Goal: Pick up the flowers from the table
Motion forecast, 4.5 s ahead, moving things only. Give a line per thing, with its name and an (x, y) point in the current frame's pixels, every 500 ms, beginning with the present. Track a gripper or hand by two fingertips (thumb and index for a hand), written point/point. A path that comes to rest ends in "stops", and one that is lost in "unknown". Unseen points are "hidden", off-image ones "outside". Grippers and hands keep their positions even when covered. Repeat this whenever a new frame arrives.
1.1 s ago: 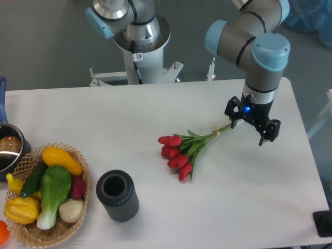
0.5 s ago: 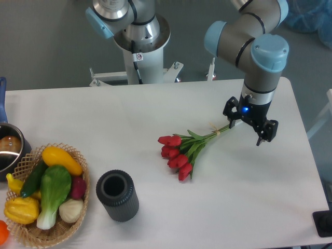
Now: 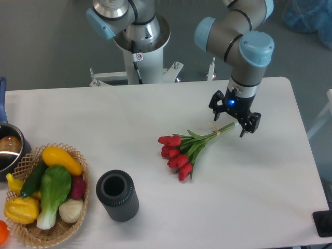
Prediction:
bunch of red tulips: (196, 146) (196, 146) (196, 146) (196, 146) (196, 146) (196, 146) (197, 145) (198, 144) (207, 147) (214, 149)
dark ribbed cylindrical vase: (117, 196) (117, 196) (117, 196) (117, 196) (118, 193) (110, 161) (110, 156) stops
human hand: outside outside outside outside (104, 210)/(141, 195) (98, 179)/(132, 166) outside outside outside outside
gripper: (241, 134)/(217, 119) (231, 136)/(208, 121) (216, 145)/(195, 128) (200, 149)/(181, 131) (196, 152)/(180, 135) (202, 153)/(183, 135) (199, 155)/(180, 137) (195, 145)/(193, 143) (202, 147)/(202, 147) (217, 149)/(217, 149)

